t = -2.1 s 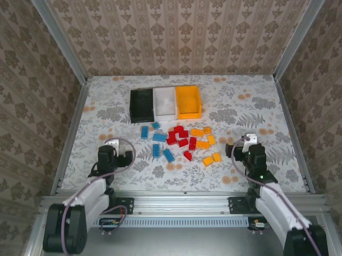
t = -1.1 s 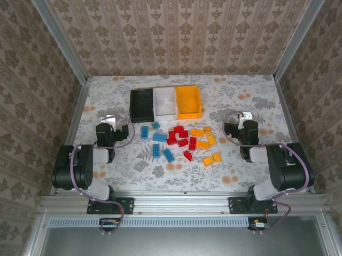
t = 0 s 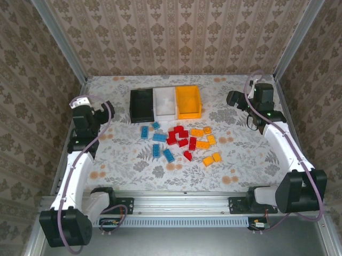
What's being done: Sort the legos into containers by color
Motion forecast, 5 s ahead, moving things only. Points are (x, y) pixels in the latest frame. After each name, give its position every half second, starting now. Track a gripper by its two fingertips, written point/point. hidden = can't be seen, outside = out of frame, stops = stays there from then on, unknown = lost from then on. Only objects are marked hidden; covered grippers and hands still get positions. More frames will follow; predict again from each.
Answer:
yellow lego brick: (208, 161) (208, 161) (208, 161) (208, 161) (207, 160) (205, 158) hidden hidden hidden (192, 108) (192, 108)
robot's left gripper: (87, 112)/(106, 104) (123, 128)/(141, 125) (126, 137)/(142, 133) (127, 140)/(143, 135) (127, 140)/(143, 136) (127, 140)/(143, 135) (127, 140)/(143, 135) (123, 140)/(139, 135) (124, 140)/(139, 135) (126, 139)/(141, 133) (131, 142)/(145, 137)
robot's right gripper: (231, 95)/(249, 100) (206, 141)/(223, 141) (202, 164)/(215, 161) (202, 164)/(214, 161) (201, 163)/(214, 159) (203, 159)/(209, 157) (196, 120)/(203, 119) (187, 103)/(193, 102) (183, 100)/(193, 99) (200, 100)/(217, 100) (212, 153)/(228, 153)

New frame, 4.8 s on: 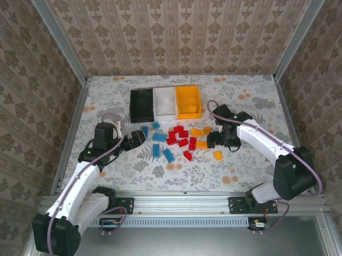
yellow lego brick: (218, 155) (218, 155) (218, 155) (214, 146) (201, 121) (188, 104) stops
robot's left gripper: (129, 142)/(143, 136) (130, 142)/(145, 137) (131, 143)/(145, 137) (131, 143)/(145, 137) (131, 143)/(145, 138) (127, 146)/(142, 139) (126, 148)/(141, 141) (127, 146)/(141, 139) (140, 148)/(155, 144) (143, 144)/(158, 141) (141, 144)/(156, 141)
robot's right gripper: (212, 145)/(229, 144) (211, 154)/(224, 153) (212, 156)/(223, 155) (215, 156)/(221, 155) (197, 121)/(203, 121) (181, 99)/(186, 99) (184, 99)/(192, 100) (191, 96)/(203, 97) (209, 136)/(223, 136) (207, 137)/(218, 137) (208, 139)/(217, 139)

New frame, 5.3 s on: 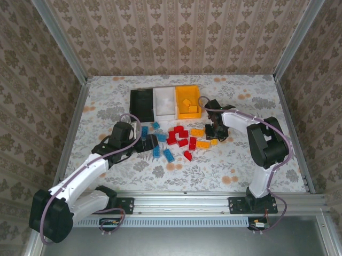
yellow lego brick: (213, 140) (208, 115) (189, 100) (184, 104) (183, 106) stops
robot's left gripper: (140, 145)/(156, 141) (138, 146)/(154, 141) (133, 147)/(149, 142) (129, 151)/(145, 146) (136, 139)/(153, 139) (139, 135)/(151, 137) (139, 135)/(148, 136) (142, 136)/(146, 136) (139, 138)/(143, 138) (136, 114)/(140, 114) (135, 114)/(141, 114)
robot's right gripper: (210, 138)/(216, 138) (205, 112)/(211, 113) (186, 98)/(191, 98) (180, 92)/(189, 92) (194, 104)/(206, 104) (209, 133)/(221, 133) (208, 132)/(219, 133) (207, 132)/(219, 133) (207, 133)/(218, 134) (204, 134)/(215, 135) (206, 137)/(217, 138)

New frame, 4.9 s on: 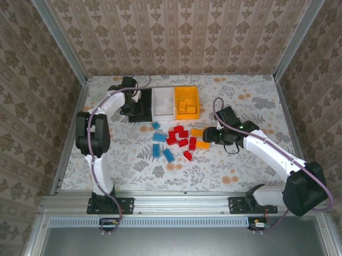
robot's left gripper: (135, 114)/(140, 114) (133, 114)/(142, 115) (146, 133)/(159, 133) (149, 134)/(162, 131) (149, 130)/(160, 127) (151, 128)/(158, 126) (149, 129)/(154, 128) (137, 114)/(142, 113) (134, 103)/(141, 103) (131, 105)/(141, 104) (148, 145)/(160, 148)
robot's right gripper: (206, 137)/(217, 138) (203, 139)/(214, 140) (200, 141)/(212, 142) (202, 143)/(213, 143) (201, 144)/(212, 144) (200, 145)/(212, 145) (200, 145)/(212, 145) (196, 145)/(207, 145) (197, 145)/(208, 145) (196, 146)/(207, 146) (193, 149)/(204, 149)

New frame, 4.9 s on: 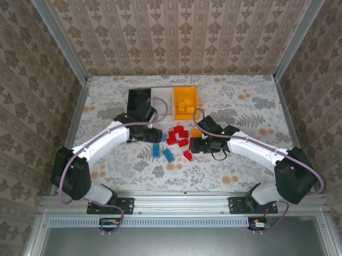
blue lego brick: (156, 150) hidden hidden hidden hidden (137, 102) (137, 102) hidden hidden (135, 102) (135, 102)
robot's left gripper: (146, 136)/(157, 138) (149, 153)/(161, 155) (148, 152)/(159, 152) (149, 152)/(154, 153) (143, 144)/(147, 144) (135, 107)/(139, 107) (138, 108)/(141, 108) (137, 108)/(142, 108) (136, 108)/(143, 108) (134, 112)/(143, 112) (131, 126)/(140, 126)
robot's right gripper: (194, 148)/(205, 148) (191, 151)/(202, 150) (191, 152)/(203, 150) (191, 153)/(203, 152) (190, 153)/(201, 151) (188, 152)/(200, 151) (188, 155)/(199, 153) (185, 155)/(197, 153) (181, 155)/(193, 153) (184, 157)/(193, 154) (183, 156)/(188, 154)

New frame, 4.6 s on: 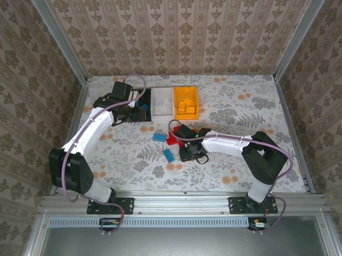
long red lego brick: hidden hidden hidden (192, 143) (192, 143) (192, 143) (192, 143) (192, 143) (191, 143) (192, 139) (187, 132)
long yellow lego brick: hidden hidden hidden (203, 145) (203, 145) (203, 145) (203, 145) (203, 145) (203, 144) (208, 146) (211, 147)
robot's left gripper: (134, 116)/(142, 116) (131, 128)/(140, 127) (132, 131)/(140, 131) (133, 134)/(142, 133) (134, 141)/(142, 139) (133, 143)/(142, 141) (146, 146)/(156, 145) (158, 145)/(169, 145) (158, 145)/(168, 145) (158, 145)/(168, 145) (150, 140)/(161, 140)
robot's right gripper: (184, 157)/(193, 155) (183, 156)/(187, 154) (182, 156)/(187, 155) (177, 145)/(181, 143) (165, 114)/(169, 113) (161, 109)/(169, 107) (182, 131)/(194, 128) (185, 145)/(197, 143) (185, 146)/(196, 144) (188, 144)/(194, 144) (181, 129)/(187, 128)

